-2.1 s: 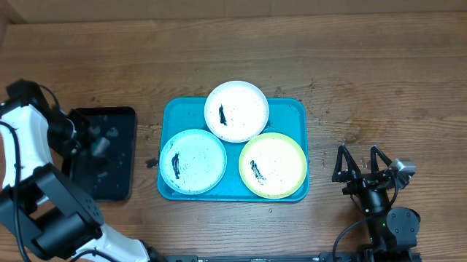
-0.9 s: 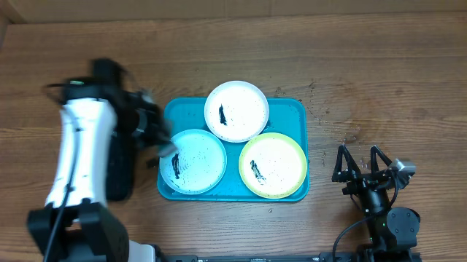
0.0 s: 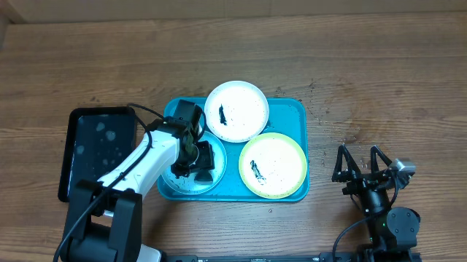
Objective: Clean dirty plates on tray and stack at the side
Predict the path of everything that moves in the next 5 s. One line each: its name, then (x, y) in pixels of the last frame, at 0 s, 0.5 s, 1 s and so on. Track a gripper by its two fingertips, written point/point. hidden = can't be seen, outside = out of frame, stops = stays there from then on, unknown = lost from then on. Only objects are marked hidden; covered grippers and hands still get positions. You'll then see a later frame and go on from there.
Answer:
robot's left gripper: (192, 170)/(211, 165) (172, 124)/(198, 116) (135, 132)/(171, 115) (134, 134)/(170, 116) (137, 135)/(173, 117) (138, 134)/(173, 116) (138, 135)/(173, 117) (139, 137)/(173, 119) (140, 138)/(172, 122) (163, 153)/(185, 144) (191, 164)/(207, 160)
robot's right gripper: (341, 146)/(372, 148) (341, 146)/(372, 148) (334, 149)/(359, 147) (337, 162)/(354, 147) (318, 121)/(326, 115) (238, 156)/(253, 156) (223, 153)/(233, 153) (223, 154)/(233, 154) (223, 159)/(232, 160) stops

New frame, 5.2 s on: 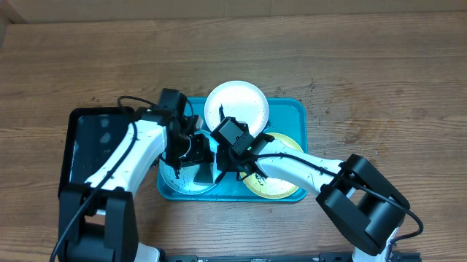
dark green sponge: (204, 167) (204, 168) (196, 169) (179, 165) (183, 155) (196, 156) (179, 164) (155, 161) (132, 152) (109, 143) (105, 146)
light blue plate: (193, 162) (193, 162) (193, 162) (192, 161) (191, 161) (191, 161) (188, 162) (189, 157) (194, 147) (199, 136) (198, 132)
robot's left gripper: (196, 164)/(212, 161) (196, 169)/(211, 166) (195, 167)/(198, 167) (166, 159)/(167, 159) (177, 142)/(177, 142) (198, 153)/(199, 153) (168, 158)/(168, 158) (151, 152)/(151, 152) (128, 126)/(129, 126) (100, 135)/(100, 135) (102, 141)/(102, 141)
robot's right gripper: (225, 161)/(229, 161) (225, 161)/(229, 161) (226, 161)/(230, 161) (225, 161)/(230, 161) (226, 161)/(230, 162) (225, 161)/(229, 161) (224, 162)/(228, 162) (223, 162)/(223, 162) (225, 147)/(225, 147) (231, 123)/(232, 123) (216, 132)/(216, 132)

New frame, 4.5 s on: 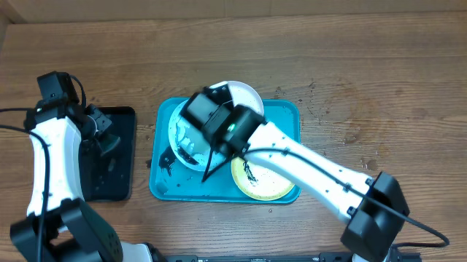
dark green sponge: (107, 143) (104, 146) (102, 150) (99, 153) (99, 153) (99, 153) (99, 153) (99, 153) (100, 152) (101, 151) (105, 148)
light blue plate: (199, 135) (197, 132) (196, 129) (204, 124) (256, 114) (308, 104) (340, 101) (344, 106) stops
robot's left gripper: (100, 135)/(101, 135) (100, 142)/(100, 142) (91, 147)/(91, 147) (91, 147)/(91, 147) (91, 148)/(91, 147) (91, 148)/(91, 147) (91, 147)/(91, 147) (91, 147)/(91, 147) (93, 146)/(93, 146) (93, 146)/(93, 145) (98, 142)/(98, 141)
robot's right gripper: (231, 124)/(231, 124) (215, 132)/(215, 132) (219, 119)/(219, 119) (217, 127)/(217, 126) (252, 119)/(252, 119) (338, 102)/(338, 102) (378, 115)/(378, 115) (327, 101)/(348, 112) (263, 101)/(284, 102) (261, 109)/(272, 109) (259, 115)/(263, 116)

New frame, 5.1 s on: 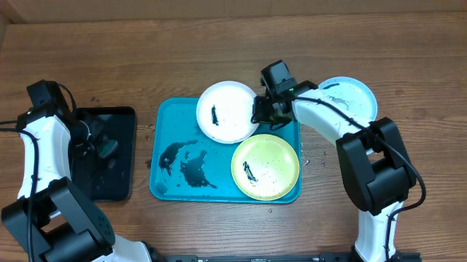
dark green sponge: (107, 147) (127, 119) (157, 118) (175, 132) (188, 146) (193, 152) (186, 154) (188, 151) (190, 148) (168, 130) (152, 115)
white plate: (228, 112) (205, 126) (199, 135) (198, 144) (193, 149) stops
robot's left gripper: (99, 140)/(100, 140) (125, 116)/(126, 116) (157, 115)/(157, 115) (182, 133)/(182, 133) (187, 141)/(187, 141) (194, 149)/(194, 149) (173, 154)/(173, 154) (187, 126)/(187, 126) (194, 138)/(194, 138) (161, 142)/(161, 142) (147, 104)/(147, 104)
robot's right gripper: (258, 117)/(259, 117) (236, 126)/(236, 126) (230, 137)/(231, 137) (227, 153)/(227, 153) stops

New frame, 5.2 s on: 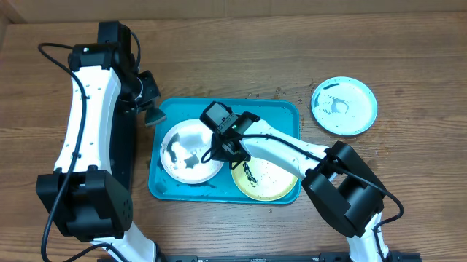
dark green sponge: (153, 114) (96, 130) (97, 137) (99, 140) (101, 140) stops
white plate: (192, 151) (192, 106) (191, 106) (194, 104) (194, 119) (306, 79) (348, 91) (344, 105) stops
robot's left gripper: (149, 106)/(149, 106) (90, 123)/(90, 123) (91, 134)/(91, 134) (92, 133)/(92, 133) (94, 133)/(94, 133) stops
robot's right gripper: (226, 154)/(226, 154) (233, 97)/(233, 97) (215, 95)/(215, 95) (214, 94)/(214, 94) (230, 105)/(230, 105) (343, 92)/(343, 92) (377, 110)/(377, 110) (358, 115)/(371, 125) (291, 135)/(314, 137) (273, 151)/(298, 145) (275, 162)/(297, 157)

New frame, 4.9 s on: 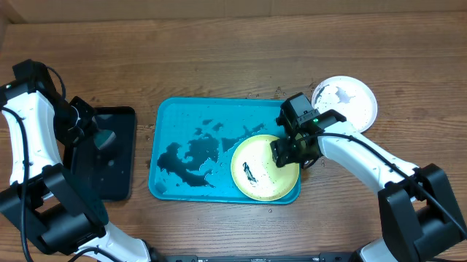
dark green sponge: (104, 138) (104, 138) (104, 138) (126, 135) (161, 131) (198, 133) (228, 147) (232, 158) (223, 159) (217, 156) (217, 150)
yellow plate: (265, 167) (255, 167) (250, 167) (245, 163) (237, 156) (231, 153) (231, 154) (230, 155) stops
robot's left gripper: (97, 132)/(97, 132) (97, 132)/(97, 132) (97, 132)/(97, 132) (105, 126)/(105, 126) (140, 125)/(141, 125) (201, 126)/(201, 126) (227, 144)/(227, 144) (239, 155)/(239, 155) (224, 152)/(224, 152) (199, 156)/(199, 156) (226, 144)/(227, 144)
robot's right gripper: (275, 160)/(298, 154) (267, 164)/(287, 162) (267, 163)/(291, 166) (275, 165)/(283, 167) (269, 161)/(269, 161) (262, 159)/(262, 160) stops

